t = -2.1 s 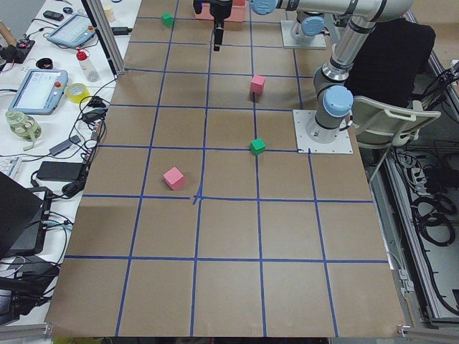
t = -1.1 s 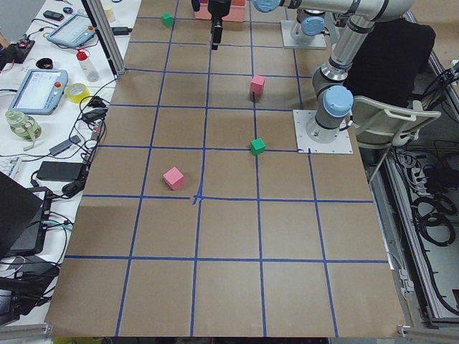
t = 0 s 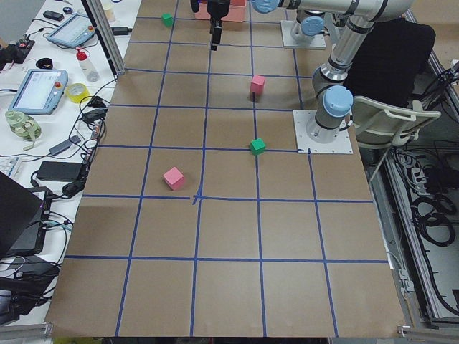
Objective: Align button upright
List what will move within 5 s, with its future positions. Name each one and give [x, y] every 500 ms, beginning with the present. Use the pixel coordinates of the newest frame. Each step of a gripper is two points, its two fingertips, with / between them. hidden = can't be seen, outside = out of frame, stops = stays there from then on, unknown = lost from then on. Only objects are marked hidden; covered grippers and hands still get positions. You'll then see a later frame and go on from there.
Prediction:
robot's right gripper: outside outside outside outside outside outside [214, 0]/outside [214, 6]/[226, 1] [216, 9]/[227, 4] [219, 9]/[225, 6] [218, 3]/[222, 1]

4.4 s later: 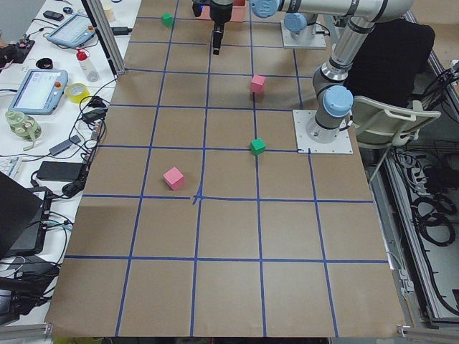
yellow-capped black push button: hidden hidden hidden hidden hidden [201, 22] [197, 40] [193, 58] [193, 66] [193, 71] [194, 75]
robot's right gripper: [218, 9]/[227, 6] [219, 5]/[223, 3] outside outside outside [201, 22]/[203, 19] [195, 46]/[195, 42] [196, 60]/[195, 56] [196, 67]/[195, 64] [196, 72]/[195, 68] [195, 73]/[194, 65]

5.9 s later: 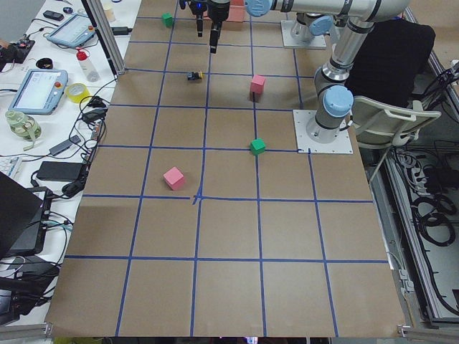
robot's left gripper: [213, 54]/[216, 40] [214, 63]/[216, 50] [213, 69]/[213, 56] [212, 72]/[210, 61] [208, 77]/[206, 67] [204, 79]/[203, 69] [200, 77]/[200, 69] [200, 76]/[199, 70] [193, 72]/[194, 67] [197, 66]/[197, 61] [209, 64]/[206, 59]
robot's right gripper: [199, 35]/[199, 25] [204, 8]/outside outside outside outside outside outside outside outside outside outside

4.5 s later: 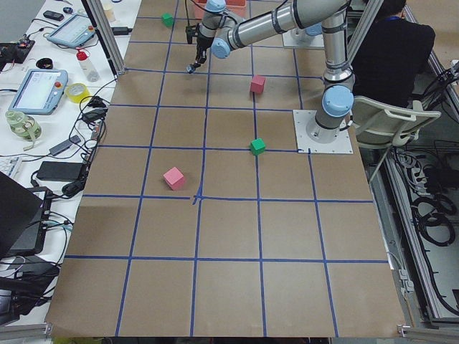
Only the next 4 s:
yellow-capped black push button: [193, 67] hidden hidden hidden hidden [205, 67] stops
robot's left gripper: [198, 66]/[197, 61] [210, 64]/[207, 58] [209, 65]/[204, 60] [209, 66]/[204, 61] [209, 64]/[199, 57] [202, 49]/[190, 35] [206, 43]/[202, 26] [209, 42]/[208, 28] [210, 47]/[209, 32]

